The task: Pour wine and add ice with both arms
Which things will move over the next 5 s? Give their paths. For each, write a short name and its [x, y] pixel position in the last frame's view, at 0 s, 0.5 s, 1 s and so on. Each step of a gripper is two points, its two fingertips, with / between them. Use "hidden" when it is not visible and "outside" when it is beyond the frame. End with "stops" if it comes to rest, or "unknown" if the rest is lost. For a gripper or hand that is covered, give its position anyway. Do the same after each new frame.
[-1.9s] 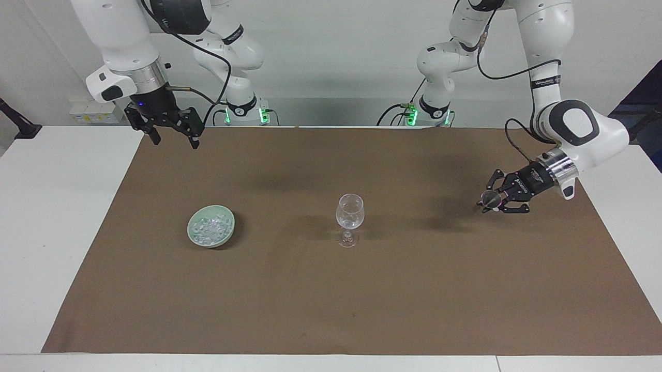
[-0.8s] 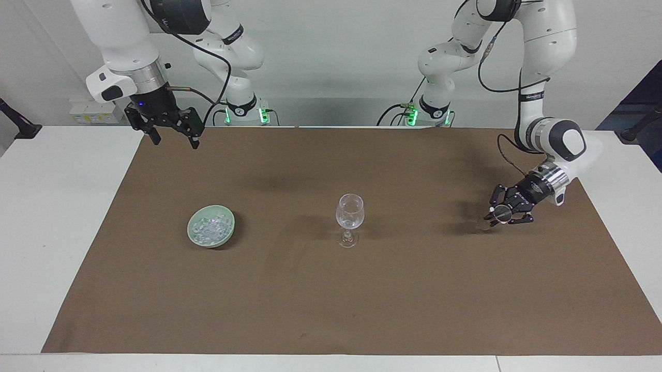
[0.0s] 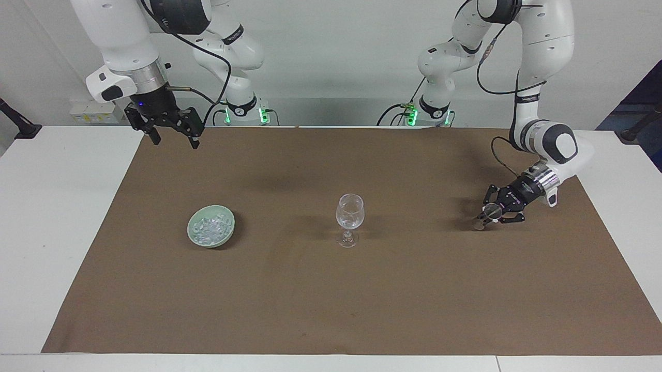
clear ice cube: [212, 225] [212, 225] [212, 225] [212, 225] [212, 225] [212, 225] [212, 225] [212, 225] [212, 224] [214, 208] [246, 180]
robot's left gripper: [484, 225]/[479, 219] [483, 226]/[478, 220] [489, 230]/[475, 215] [496, 232]/[475, 210] [500, 228]/[481, 205] [511, 218]/[499, 196] [531, 208]/[529, 192] [535, 204]/[547, 193] [522, 188]/[551, 184] [510, 171]/[546, 172] [512, 146]/[549, 148]
robot's right gripper: [159, 142]/[195, 146] [159, 142]/[195, 146] [160, 142]/[196, 146] [159, 143]/[195, 147] [164, 166]/[199, 169] [183, 203]/[215, 204] [194, 221]/[224, 221] [201, 225]/[225, 225] [210, 226]/[218, 226] [207, 206]/[216, 207] [247, 175]/[256, 176]

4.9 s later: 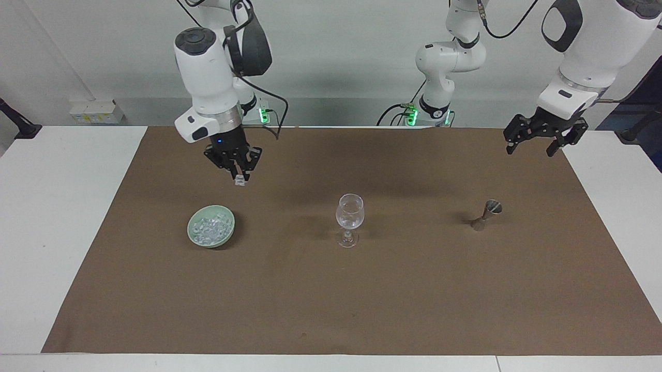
clear ice cube: [240, 181] [285, 177] [327, 176] [349, 188] [351, 197] [351, 200] [351, 202] [350, 212] [349, 220] stops
robot's left gripper: [511, 150]/[548, 152] [508, 144]/[545, 146] [513, 143]/[550, 146] [515, 139]/[553, 142] [521, 131]/[559, 132] stops
robot's right gripper: [239, 177]/[248, 178] [288, 167]/[298, 167] [320, 173]/[330, 173] [345, 186]/[354, 185] [347, 198]/[356, 197] [347, 200]/[356, 199] [346, 202]/[355, 202] [345, 202]/[356, 201] [345, 201]/[357, 199] [328, 180]/[346, 179] [275, 160]/[305, 162]

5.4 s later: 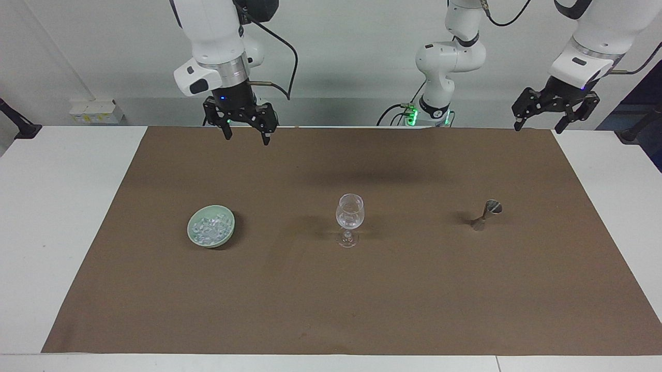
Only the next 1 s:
robot's right gripper: [232, 137]/[266, 142] [185, 129]/[220, 135] [179, 129]/[215, 136]

